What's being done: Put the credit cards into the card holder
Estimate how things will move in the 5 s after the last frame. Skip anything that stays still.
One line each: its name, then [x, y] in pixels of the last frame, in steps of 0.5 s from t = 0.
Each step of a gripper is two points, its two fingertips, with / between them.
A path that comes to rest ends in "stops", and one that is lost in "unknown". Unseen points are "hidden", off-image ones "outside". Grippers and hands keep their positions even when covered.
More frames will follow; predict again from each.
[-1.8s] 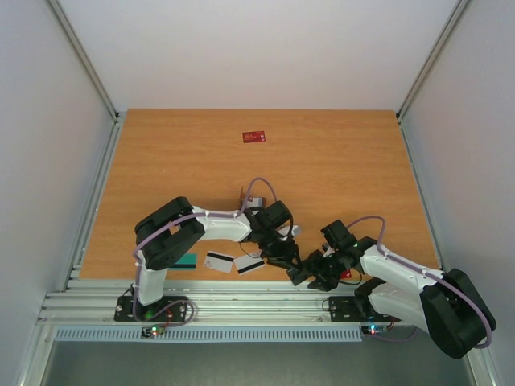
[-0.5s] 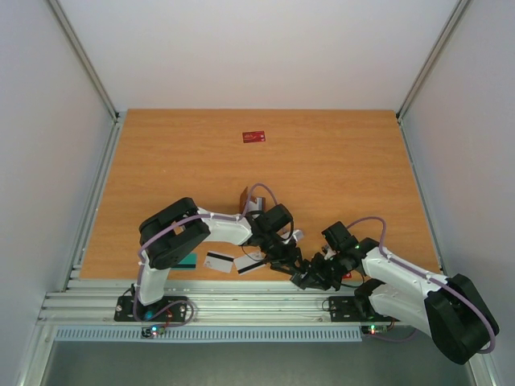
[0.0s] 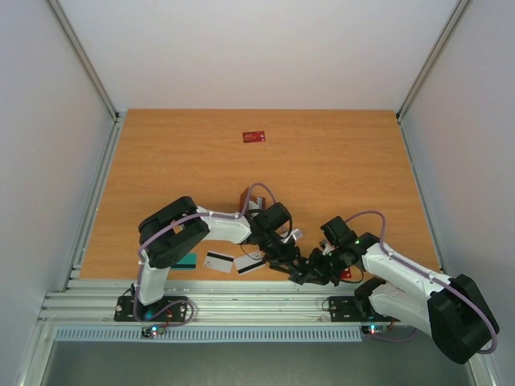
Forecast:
black credit card: [299, 275] [296, 259] [291, 224] [286, 188] [269, 179] [246, 180] [223, 182] [219, 201] [233, 209] [252, 212] [244, 217]
brown card holder: [253, 207] [253, 207] [253, 207] [253, 207] [253, 207] [253, 207] [253, 207] [253, 207] [253, 208] [268, 210] [266, 210]
robot's left gripper: [296, 275]/[305, 274] [293, 262]/[301, 260] [278, 211]/[286, 209] [267, 180]/[272, 178] [273, 174]/[274, 172] [272, 169]/[272, 169] [221, 179]/[221, 179] [219, 197]/[219, 197] [234, 203]/[234, 203] [254, 206]/[254, 206] [248, 216]/[248, 216]
robot's right gripper: [301, 278]/[304, 279] [298, 265]/[298, 265] [292, 218]/[292, 218] [291, 188]/[291, 188] [289, 186]/[289, 186] [287, 187]/[288, 186] [267, 207]/[278, 208] [252, 209]/[263, 209] [246, 203]/[257, 203] [247, 202]/[257, 203] [242, 207]/[252, 209]

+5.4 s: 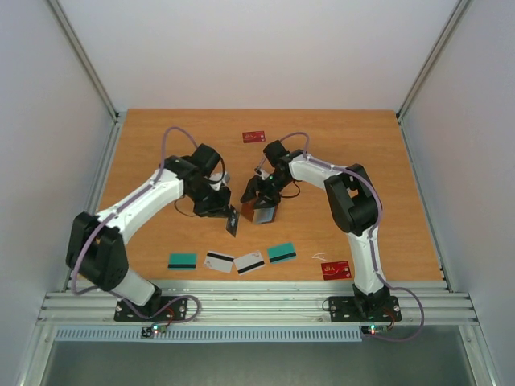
black credit card: [233, 221] [240, 218] [245, 216] [248, 214] [251, 209] [254, 201] [253, 198] [249, 194] [240, 191] [233, 188] [234, 191]
brown card holder: [260, 209] [262, 209] [262, 210] [263, 210] [263, 209] [257, 204] [253, 199] [249, 195] [243, 190] [239, 185] [241, 191]
robot's left gripper: [231, 216]/[231, 216] [240, 211]/[240, 211] [245, 211]/[245, 211] [248, 210]/[248, 210] [250, 205]/[250, 205] [251, 194]/[251, 194] [249, 190]/[249, 190] [246, 189]/[246, 189] [233, 182]/[233, 182] [229, 184]/[229, 184] [228, 188]/[228, 188]
robot's right gripper: [242, 204]/[252, 205] [241, 204]/[251, 206] [242, 203]/[251, 204] [262, 195]/[273, 197] [264, 212]/[274, 218] [258, 207]/[267, 214] [255, 206]/[264, 213] [255, 203]/[261, 208] [252, 197]/[260, 202] [248, 192]/[251, 193] [250, 193]/[251, 193]

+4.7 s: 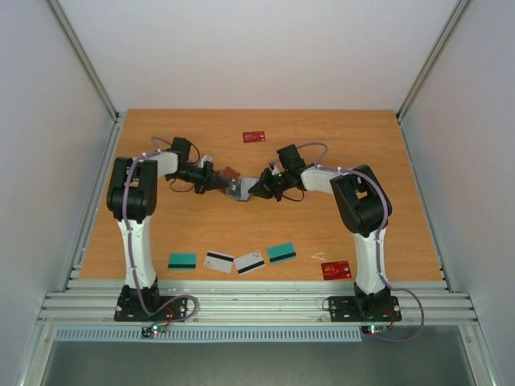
black credit card: [233, 188] [234, 193] [244, 207] [245, 210] [246, 211] [244, 206] [247, 205] [256, 213] [254, 215] [257, 215] [259, 217]
brown card holder: [239, 185] [242, 194] [256, 213] [257, 215] [257, 216] [257, 215] [258, 215] [259, 216] [261, 218] stops
robot's left gripper: [228, 184]/[228, 184] [229, 189]/[229, 189] [241, 204]/[241, 204] [242, 208]/[242, 208] [243, 208]/[243, 208] [245, 211]/[245, 211] [242, 193]/[242, 193] [255, 211]/[255, 211] [253, 212]/[253, 212] [256, 211]/[256, 211] [259, 213]/[259, 213]
robot's right gripper: [249, 192]/[250, 193] [256, 196]/[257, 197] [269, 206]/[273, 206] [269, 211]/[272, 211] [271, 217]/[273, 217] [268, 222]/[270, 222] [270, 221]/[272, 221] [269, 222]/[271, 222] [269, 228]/[278, 226] [280, 216]/[290, 215] [281, 219]/[284, 219]

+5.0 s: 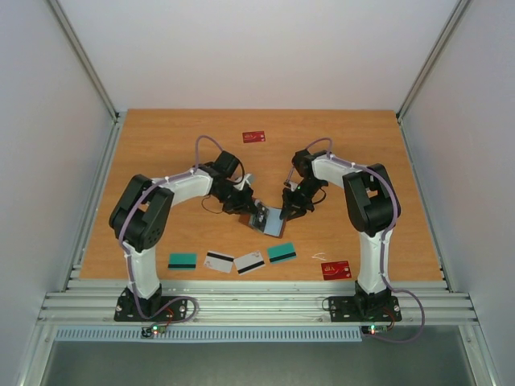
black credit card: [259, 217] [261, 216] [260, 210] [261, 206] [260, 211] [259, 217] [261, 220] [262, 221] [262, 221] [263, 221] [267, 222]
robot's left gripper: [259, 213]/[259, 213] [260, 212]/[260, 212] [258, 204]/[258, 204] [260, 202]/[260, 202] [257, 209]/[257, 209] [258, 215]/[258, 215] [258, 217]/[258, 217] [259, 218]/[259, 218] [259, 218]/[259, 218] [260, 218]/[260, 218] [264, 219]/[264, 219]

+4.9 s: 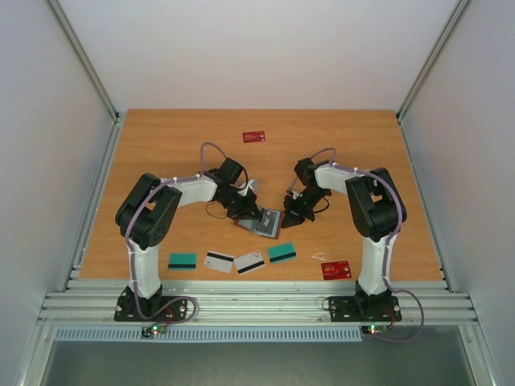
brown card holder: [258, 221] [257, 222] [254, 222] [255, 222] [255, 222] [253, 221] [254, 221] [259, 220] [264, 219] [275, 216] [278, 215]
robot's left gripper: [263, 219]/[263, 219] [261, 221]/[264, 220] [255, 221]/[264, 220] [254, 217]/[257, 217] [256, 221]/[256, 221] [255, 223]/[255, 223] [256, 223]/[256, 223] [257, 224]/[257, 224] [261, 223]/[262, 223] [252, 214]/[254, 214] [252, 220]/[254, 219]
robot's right gripper: [282, 227]/[282, 227] [281, 227]/[281, 227] [278, 226]/[278, 226] [280, 220]/[283, 220] [277, 215]/[280, 215] [272, 212]/[277, 213] [268, 214]/[273, 215] [263, 217]/[266, 218] [270, 215]/[270, 215] [281, 214]/[281, 214] [270, 215]/[272, 214]

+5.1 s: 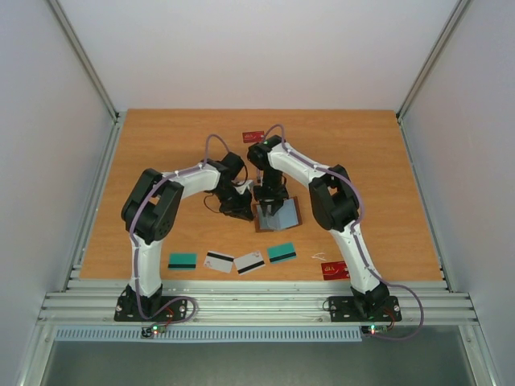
white card with black stripe: [249, 262] [249, 262] [249, 262] [249, 262] [250, 264] [251, 268] [252, 270] stops
robot's left gripper: [253, 220]/[254, 220] [253, 220]/[254, 220] [249, 210]/[252, 210] [238, 232]/[244, 233] [243, 251]/[250, 252] [252, 263]/[259, 264] [246, 264]/[254, 265] [242, 267]/[249, 268] [239, 272]/[246, 273] [239, 278]/[246, 278] [242, 263]/[250, 265]
robot's right gripper: [264, 217]/[270, 214] [256, 217]/[267, 214] [263, 209]/[273, 207] [284, 236]/[295, 235] [288, 261]/[299, 261] [289, 273]/[301, 274] [273, 285]/[288, 286] [257, 284]/[273, 285] [249, 281]/[264, 283] stops

